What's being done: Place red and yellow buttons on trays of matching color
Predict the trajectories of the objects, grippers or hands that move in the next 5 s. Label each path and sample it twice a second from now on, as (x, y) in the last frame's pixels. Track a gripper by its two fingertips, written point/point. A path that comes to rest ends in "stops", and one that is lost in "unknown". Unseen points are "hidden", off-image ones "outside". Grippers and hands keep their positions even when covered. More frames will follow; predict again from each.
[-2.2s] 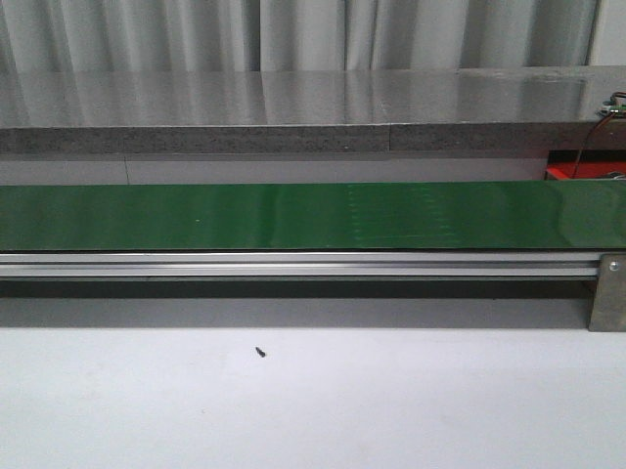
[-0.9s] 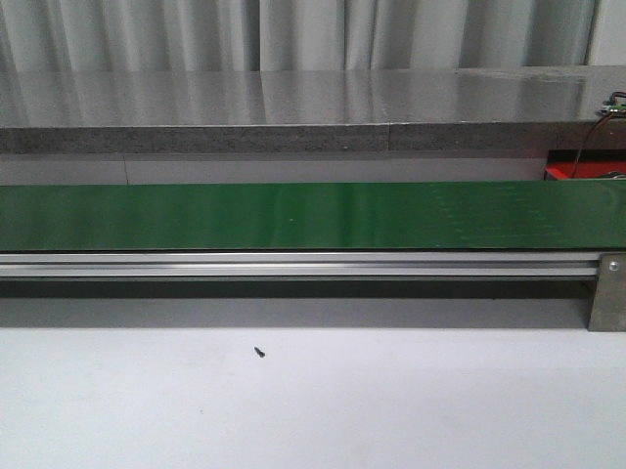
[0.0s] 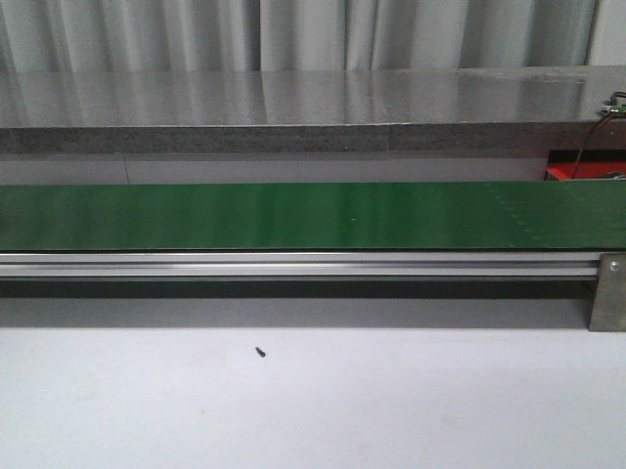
red mushroom push button: hidden hidden (2, 190) (22, 184) (52, 183) (90, 183) (128, 183) (166, 182) (204, 182) (241, 182) (276, 182)

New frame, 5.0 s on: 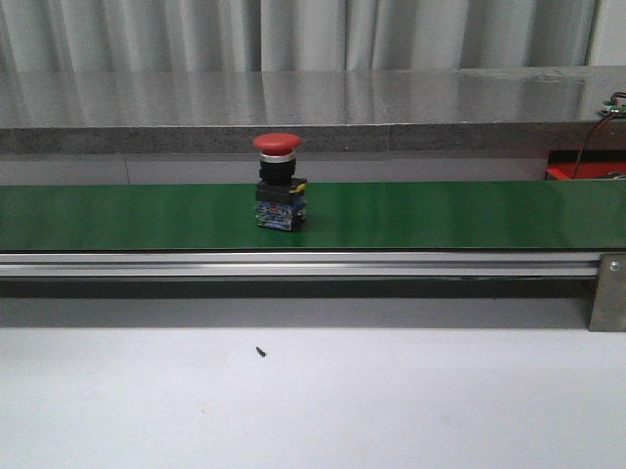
red mushroom push button: (280, 182) (320, 182) (357, 181) (395, 181) (431, 180) (471, 179) (512, 178) (540, 173) hidden hidden hidden
red mushroom push button: hidden hidden hidden (45, 182) (68, 181) (105, 180) (145, 180) (182, 180) (216, 180) (253, 179) (290, 179)
robot's right gripper: outside outside outside outside outside outside (528, 117)/(596, 123) (537, 174)/(574, 172) (580, 82)/(614, 83) outside outside

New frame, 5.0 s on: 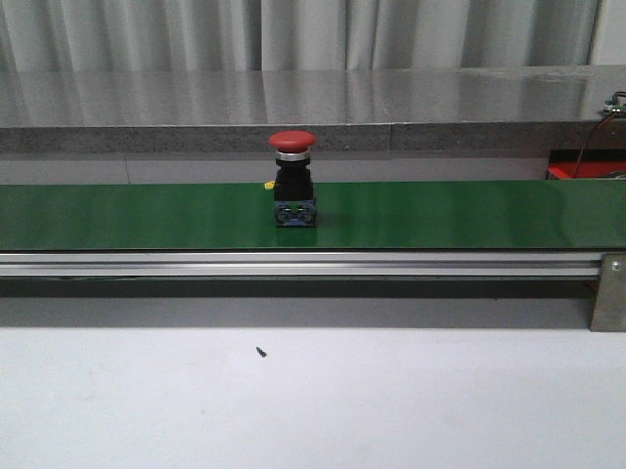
red mushroom push button: (293, 179) (330, 179) (366, 179) (404, 178) (444, 178) (480, 178) (516, 154) (575, 52) hidden hidden hidden
robot's right gripper: outside outside outside outside (500, 115)/(559, 113) (461, 159)/(515, 155) (479, 160)/(510, 158) (601, 32)/outside outside (624, 153)/outside (622, 168)/outside

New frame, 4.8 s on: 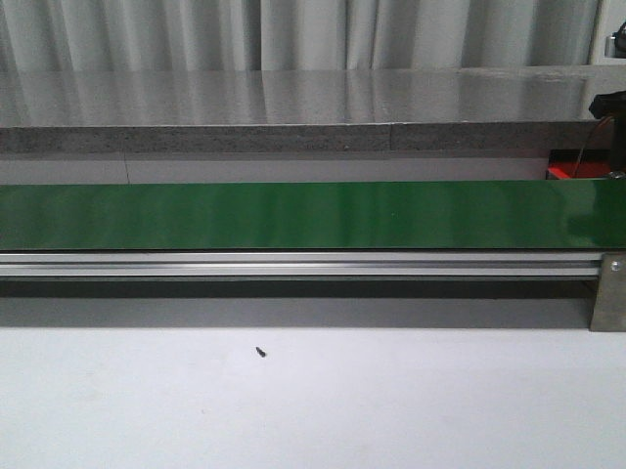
robot's right gripper: (622, 167)/outside (618, 161)/outside outside outside outside outside stops

